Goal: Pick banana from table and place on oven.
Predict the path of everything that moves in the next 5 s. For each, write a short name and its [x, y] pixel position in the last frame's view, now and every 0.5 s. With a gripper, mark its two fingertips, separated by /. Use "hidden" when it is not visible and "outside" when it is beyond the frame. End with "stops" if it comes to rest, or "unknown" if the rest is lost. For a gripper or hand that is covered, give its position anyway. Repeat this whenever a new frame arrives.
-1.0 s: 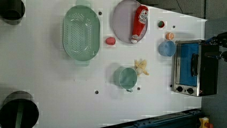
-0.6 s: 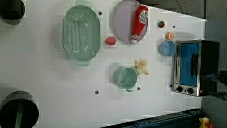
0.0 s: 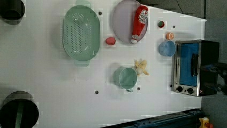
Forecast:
peeled plush banana: [141, 68] [141, 68] [141, 68] [141, 68] [140, 68] [150, 66] [184, 58] [218, 62] [221, 70] [213, 71] [210, 72]
black robot gripper: [199, 68]/[204, 84] [164, 68]/[171, 81] [147, 65]/[155, 76] [140, 62]/[148, 73] [135, 67]/[142, 73] [145, 64]/[152, 69] [181, 55]/[187, 62] outside [215, 69]/[222, 73] [210, 69]/[217, 75] [210, 63]/[218, 73]

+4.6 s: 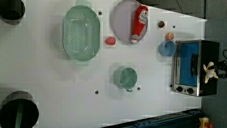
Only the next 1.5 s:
black robot gripper: [208, 69]/[216, 76] [210, 61]/[218, 72] [213, 56]/[221, 70] [219, 58]/[224, 77]

